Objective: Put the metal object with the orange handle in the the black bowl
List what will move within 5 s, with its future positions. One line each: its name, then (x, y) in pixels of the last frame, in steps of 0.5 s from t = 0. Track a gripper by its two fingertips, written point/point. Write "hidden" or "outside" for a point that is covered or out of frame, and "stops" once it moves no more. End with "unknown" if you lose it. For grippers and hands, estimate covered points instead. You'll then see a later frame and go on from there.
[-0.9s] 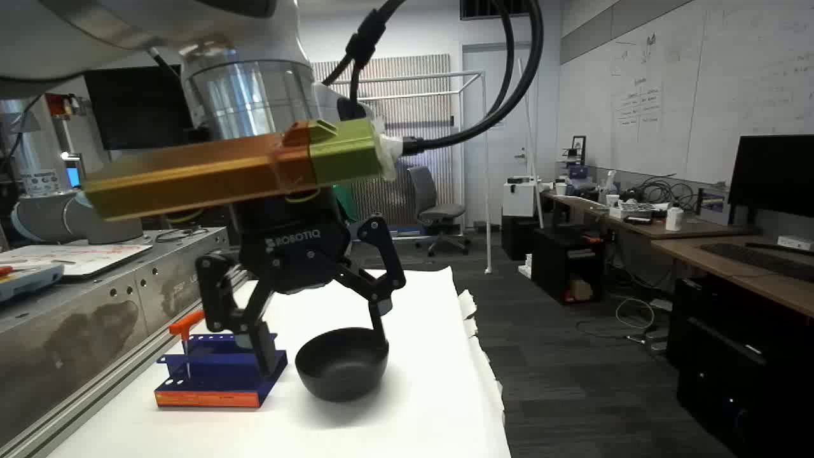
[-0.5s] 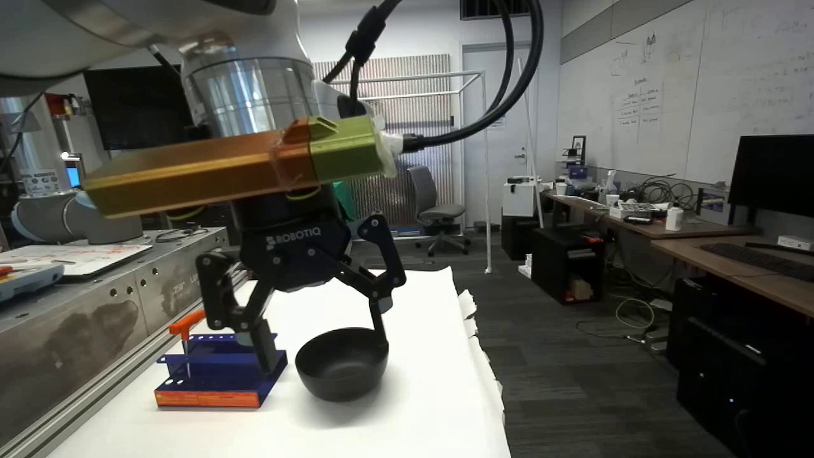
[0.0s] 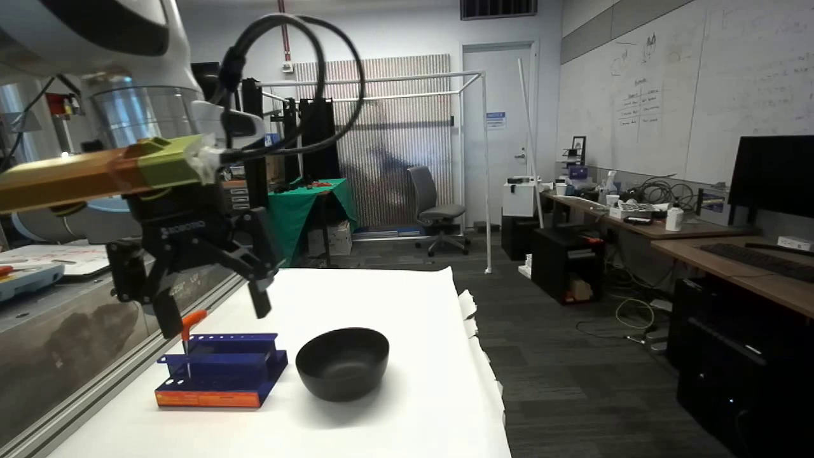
orange-handled metal hex key: (187, 340) (187, 340) (187, 340) (187, 340) (186, 341) (174, 328) (176, 283) (206, 262) (275, 314) (298, 342) (303, 361)
gripper: (269, 318)/(184, 337) (208, 294)/(140, 310) (191, 313)/(131, 323) (192, 320)/(139, 327) (198, 323)/(175, 327) (188, 318)/(177, 320) (160, 257)/(149, 259) (212, 239)/(204, 243) (275, 301)/(269, 307) (296, 315)/(290, 321) (307, 339)/(305, 341)

